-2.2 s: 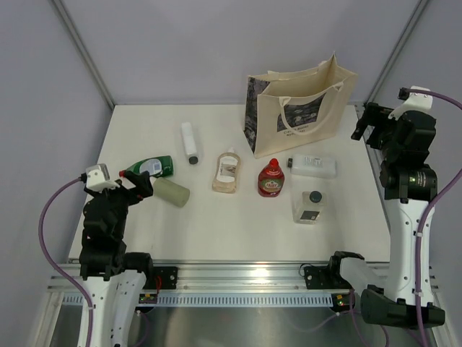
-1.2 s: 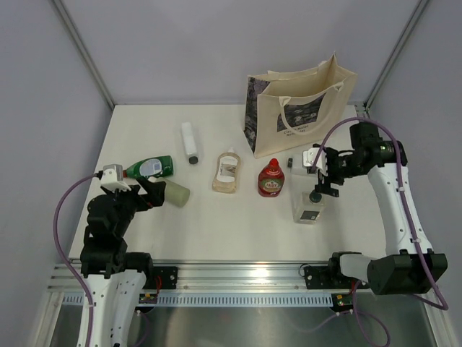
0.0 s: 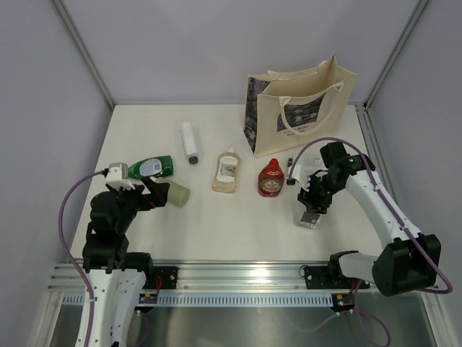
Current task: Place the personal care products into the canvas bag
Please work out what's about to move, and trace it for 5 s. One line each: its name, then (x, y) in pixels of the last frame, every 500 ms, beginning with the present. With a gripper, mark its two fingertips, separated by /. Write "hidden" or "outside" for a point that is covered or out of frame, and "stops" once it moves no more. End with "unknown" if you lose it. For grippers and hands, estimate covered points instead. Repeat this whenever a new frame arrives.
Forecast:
clear square bottle with black label: (308, 212) (309, 142) (313, 76) (327, 82) hidden hidden hidden hidden hidden hidden hidden
white bottle with black cap: (190, 142) (190, 142) (190, 142) (190, 142) (190, 142) (190, 142) (190, 142) (191, 142) (191, 145) (192, 152) (212, 146)
robot's left gripper: (144, 186)/(168, 183) (147, 185)/(170, 182) (150, 183)/(172, 180) (151, 183)/(172, 180) (153, 185)/(173, 178) (163, 177)/(183, 168) (171, 146)/(193, 138) (181, 146)/(199, 141) (187, 150)/(197, 147) (196, 158)/(205, 154) (218, 150)/(222, 146)
robot's right gripper: (308, 212)/(310, 200) (299, 162)/(305, 151) (314, 66)/(325, 58) (327, 76)/(338, 69) (312, 95)/(322, 88) (310, 90)/(328, 78) (319, 76)/(342, 60) (306, 126)/(322, 111) (292, 141)/(305, 129) (262, 149)/(273, 148) (235, 143)/(241, 147)

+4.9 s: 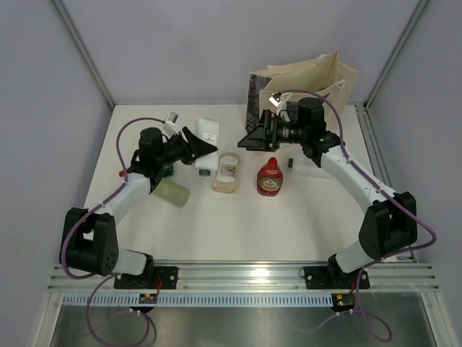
white bottle with black cap: (207, 146) (225, 146) (229, 152) (257, 117) (299, 57) (300, 80) hidden hidden hidden hidden hidden
amber bottle with white cap: (227, 171) (227, 171) (227, 171) (227, 171) (227, 171) (227, 171) (227, 171) (227, 171) (224, 174) (220, 179) (213, 180)
robot's left gripper: (212, 151)/(216, 147) (233, 151)/(235, 148) (238, 155)/(240, 152) (210, 144)/(221, 145) (178, 155)/(198, 155) (164, 168)/(187, 165) (185, 176)/(206, 174) (208, 169)/(230, 169) (219, 173)/(241, 175) (215, 178)/(234, 179) (208, 184)/(223, 182)
robot's right gripper: (239, 144)/(247, 147) (231, 134)/(234, 139) (225, 139)/(225, 141) (249, 111)/(251, 111) (295, 48)/(306, 47) (297, 75)/(308, 69) (287, 94)/(300, 82) (297, 85)/(314, 70) (299, 119)/(313, 103) (293, 127)/(303, 115) (245, 148)/(254, 138)

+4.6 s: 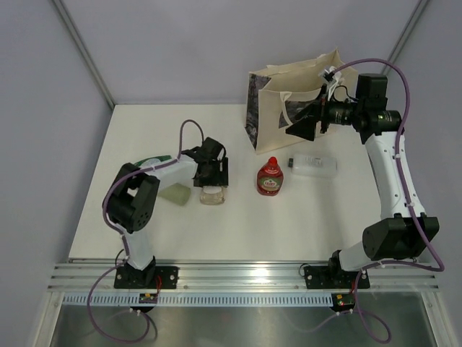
amber bottle with white cap: (214, 182) (213, 179) (212, 176) (210, 169) (223, 137) (274, 75) (310, 59) (284, 88) hidden hidden hidden
pale green cylindrical bottle: (169, 191) (169, 191) (169, 191) (169, 191) (169, 191) (169, 191) (169, 191) (169, 191) (169, 191) (171, 192) (177, 195)
robot's left gripper: (207, 185)/(226, 185) (210, 181)/(224, 180) (210, 176)/(223, 175) (207, 175)/(221, 174) (199, 168)/(216, 169) (179, 168)/(201, 168) (163, 175)/(187, 170) (158, 193)/(174, 176) (160, 199)/(173, 178) (167, 200)/(178, 188) (177, 199)/(190, 192)
robot's right gripper: (286, 131)/(294, 117) (231, 149)/(246, 145) (208, 158)/(227, 163) (205, 164)/(215, 167) (216, 134)/(222, 135) (287, 54)/(295, 54) (312, 59)/(322, 60) (276, 90)/(286, 88) (276, 92)/(291, 84) (291, 90)/(307, 74) (273, 125)/(277, 115)

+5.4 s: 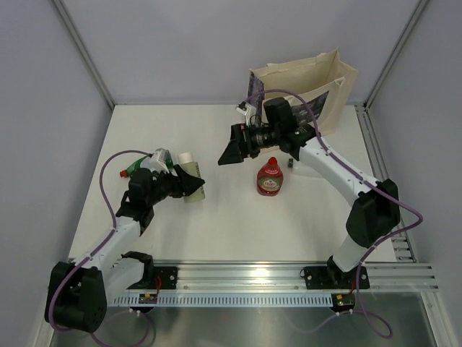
pale green cylindrical bottle: (191, 179) (209, 176) (210, 177) (213, 169) (241, 131) (288, 72) (294, 75) (284, 95) hidden (282, 108) hidden
robot's left gripper: (193, 181)/(204, 180) (213, 178)/(221, 180) (215, 178)/(222, 180) (212, 175)/(223, 178) (204, 172)/(218, 178) (193, 175)/(210, 177) (195, 169)/(213, 172) (200, 168)/(218, 173) stops
robot's right gripper: (219, 162)/(230, 158) (197, 169)/(212, 169) (197, 169)/(207, 169) (197, 172)/(206, 170) (222, 129)/(230, 128) (278, 61)/(288, 61) (288, 60)/(303, 61) (271, 94)/(284, 87) (270, 98)/(282, 89) (269, 98)/(282, 87) (272, 84)/(280, 78)

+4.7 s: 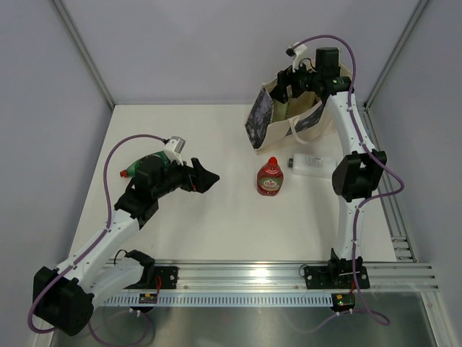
red dish soap bottle: (270, 178) (270, 178) (270, 178) (270, 178) (270, 178) (269, 179) (268, 179) (262, 179) (260, 156) (281, 104) (301, 70)
robot's left gripper: (201, 172)/(219, 176) (201, 171)/(218, 176) (185, 169)/(205, 169) (172, 171)/(192, 169) (169, 177)/(190, 175) stops
robot's right gripper: (269, 95)/(283, 85) (269, 82)/(277, 77) (269, 79)/(281, 66) (288, 180)/(286, 153) (284, 188)/(288, 166) (267, 184)/(270, 164) (264, 179)/(267, 168) (258, 175)/(263, 169) (257, 145)/(261, 144) (276, 84)/(278, 86) (304, 47)/(305, 53)

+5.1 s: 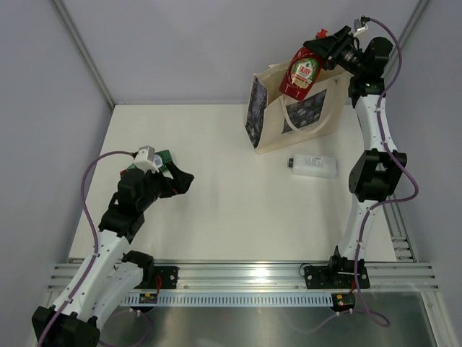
red dish soap bottle: (303, 67) (305, 58) (305, 66) (289, 91) (288, 98) hidden hidden hidden hidden hidden hidden
green dish soap bottle: (149, 165) (149, 165) (149, 165) (149, 165) (149, 165) (149, 165) (151, 159) (160, 159) (214, 140) (232, 150) (235, 152)
robot's left gripper: (172, 179)/(192, 175) (173, 178)/(192, 173) (167, 182)/(187, 173) (155, 184)/(170, 163) (152, 189)/(156, 165) (159, 176)/(156, 154) (159, 164)/(159, 158) (166, 166)/(171, 160) (218, 147)/(222, 147) (241, 159)/(243, 160) (242, 160)/(244, 161)
robot's right gripper: (304, 44)/(305, 51) (309, 32)/(309, 40) (304, 48)/(309, 52) (278, 86)/(287, 82) (279, 88)/(296, 77) (292, 76)/(310, 61) (306, 88)/(321, 78) (302, 100)/(309, 90) (260, 146)/(265, 138) (237, 145)/(243, 138) (228, 148)/(230, 144)

